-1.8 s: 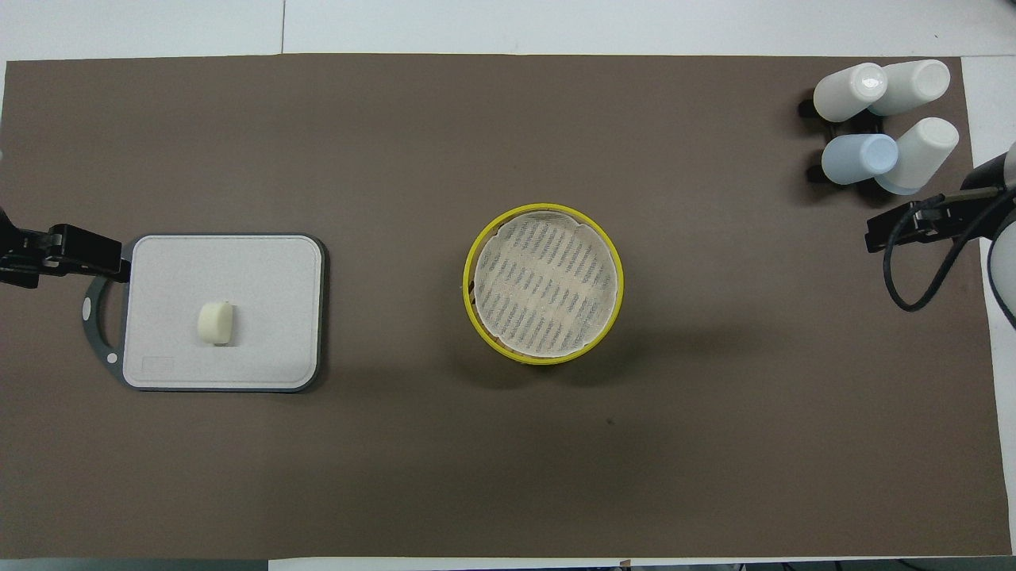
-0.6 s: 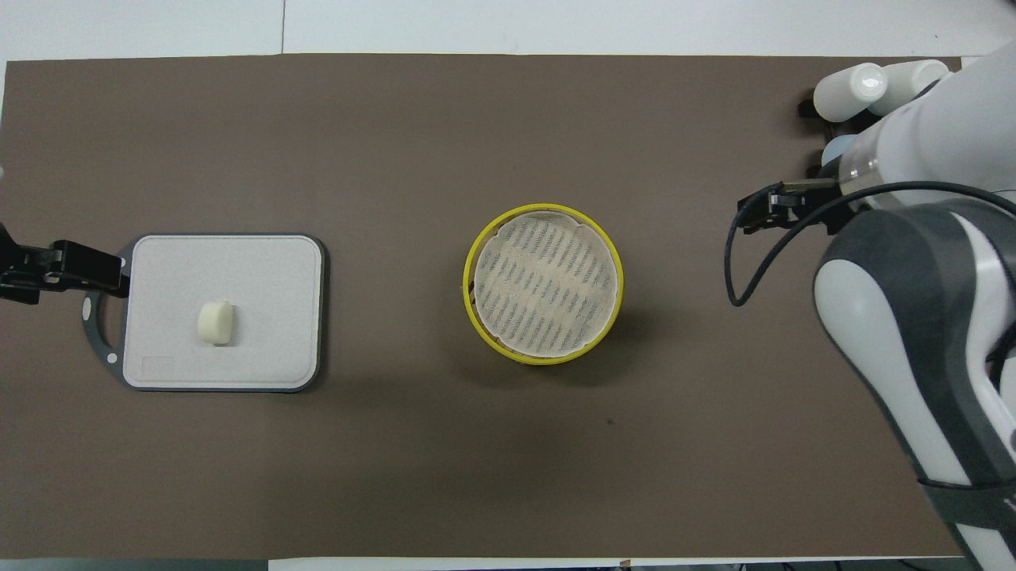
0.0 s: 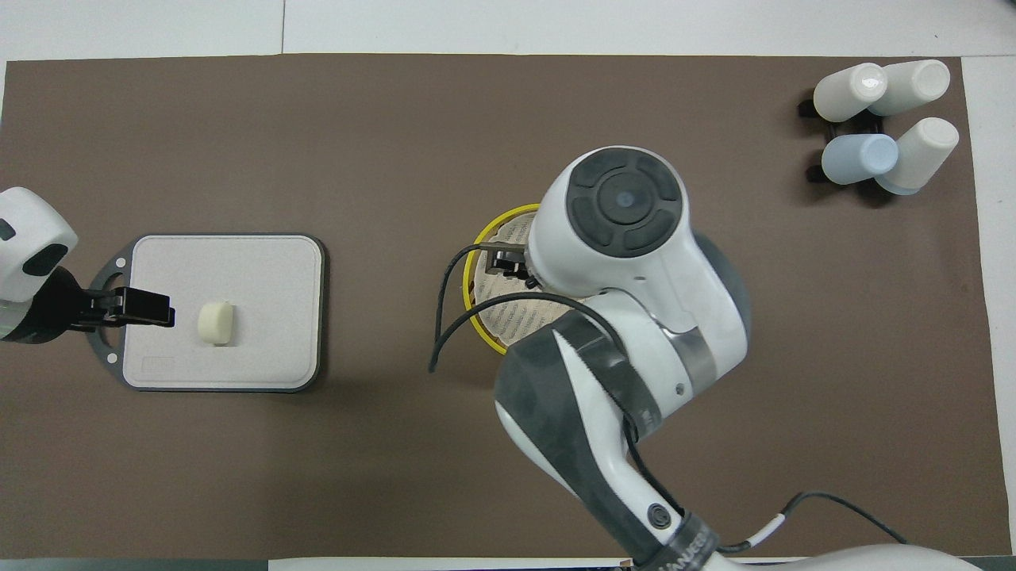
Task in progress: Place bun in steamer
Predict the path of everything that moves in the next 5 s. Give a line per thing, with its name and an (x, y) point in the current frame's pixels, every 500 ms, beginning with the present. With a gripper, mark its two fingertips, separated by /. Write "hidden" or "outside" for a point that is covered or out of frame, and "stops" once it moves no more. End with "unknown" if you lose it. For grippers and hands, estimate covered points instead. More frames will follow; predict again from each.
small white bun: (216, 324) (216, 324) (216, 324) (216, 324) (216, 324) (211, 320) (250, 295) (366, 275) (483, 276) hidden hidden
woven steamer lid with yellow rim: (544, 282) (544, 282) (544, 282) (544, 282) (561, 285) (625, 224) hidden hidden hidden (770, 186) (768, 190)
robot's left gripper: (168, 315)/(96, 322) (190, 327)/(126, 330) (223, 322)/(165, 322) (239, 317)/(184, 315) (232, 318)/(201, 317) (224, 316)/(209, 316) (248, 286)/(230, 288) (359, 238)/(341, 244) (492, 264)/(474, 270) (533, 288)/(514, 293) (546, 282)/(493, 298)
robot's right gripper: (581, 279)/(512, 271) (505, 296)/(440, 293) (514, 283)/(451, 279) (509, 290)/(453, 288) (490, 288)/(472, 288) (530, 238)/(524, 239) (652, 171)/(645, 172) (662, 178)/(655, 179) (662, 185)/(656, 186) (675, 189)/(668, 189) (676, 191)/(669, 191)

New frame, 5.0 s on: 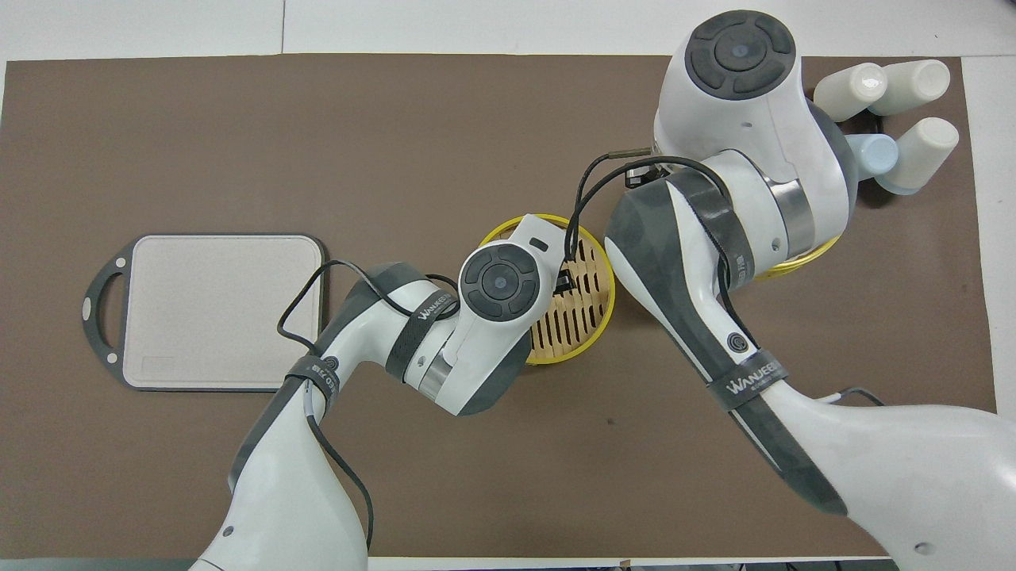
woven steamer lid with yellow rim: (768, 190) (773, 187) (680, 223) (606, 266) (583, 274) (568, 277) (553, 280) (548, 284) stops
robot's left gripper: (546, 281)/(492, 298) (468, 254)/(408, 278) (310, 252)/(242, 271) (171, 260)/(99, 275) (144, 263)/(66, 276) (130, 272)/(48, 284) (121, 292)/(36, 303) stops
robot's right gripper: (676, 191)/(669, 192) (680, 189)/(673, 190) (600, 214)/(594, 213) (516, 256)/(510, 255) (505, 259)/(499, 258) (483, 267)/(477, 266) (476, 267)/(471, 266) (476, 270)/(470, 269) (472, 271)/(466, 270) (470, 273)/(465, 272) (491, 273)/(447, 264)

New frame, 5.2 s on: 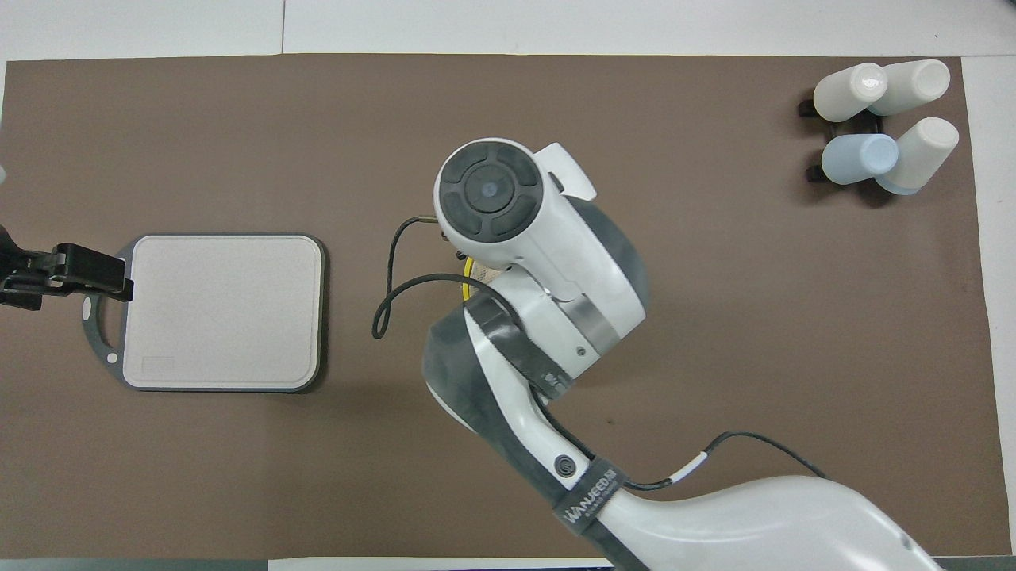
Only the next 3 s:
robot's right gripper: (542, 247)/(476, 237) (744, 190)/(667, 205) (881, 195)/(800, 211) (926, 240)/(844, 248) (934, 241)/(852, 248) stops

